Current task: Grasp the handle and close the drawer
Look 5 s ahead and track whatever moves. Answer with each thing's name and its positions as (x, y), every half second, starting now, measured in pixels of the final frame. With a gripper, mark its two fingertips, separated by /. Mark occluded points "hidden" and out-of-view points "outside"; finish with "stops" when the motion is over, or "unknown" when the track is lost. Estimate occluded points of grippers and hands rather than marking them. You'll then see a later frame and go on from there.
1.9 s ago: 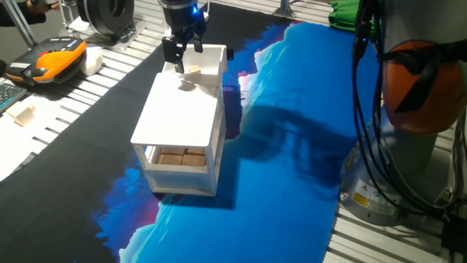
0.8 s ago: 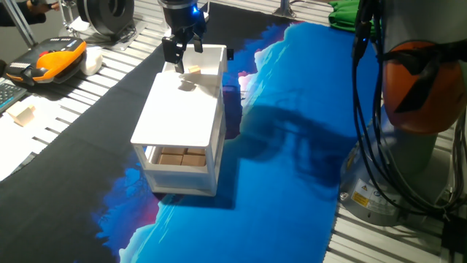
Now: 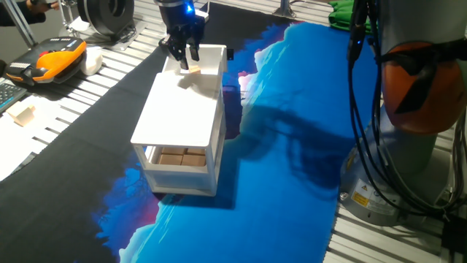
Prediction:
gripper: (184, 67)/(195, 58) (188, 64)/(191, 62) (189, 63)/(189, 63) (190, 57)/(190, 57) (192, 48)/(192, 48) (193, 44)/(193, 44) (192, 42)/(192, 42) stops

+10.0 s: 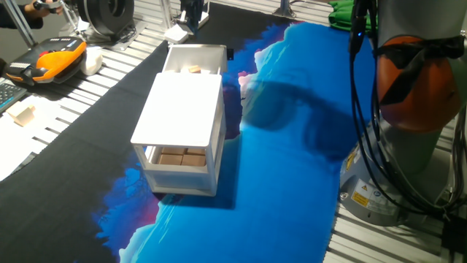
gripper: (193, 39)/(193, 39) (192, 35)/(192, 35) (190, 30)/(190, 30) (190, 23)/(190, 23) (190, 23)/(190, 23) (189, 23)/(189, 23) (190, 24)/(190, 24) (190, 23)/(190, 23) (192, 24)/(192, 24) (195, 27)/(195, 27) (194, 29)/(194, 29)

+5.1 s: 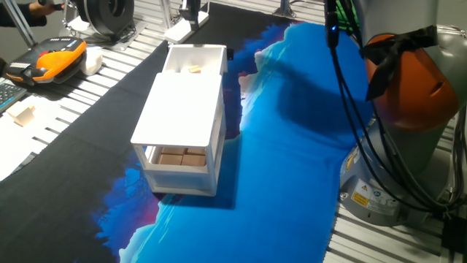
gripper: (194, 29)/(194, 29) (194, 29)/(194, 29) (195, 28)/(195, 28) (194, 31)/(194, 31) (194, 33)/(194, 33) (194, 37)/(194, 37) (194, 39)/(194, 39) stops

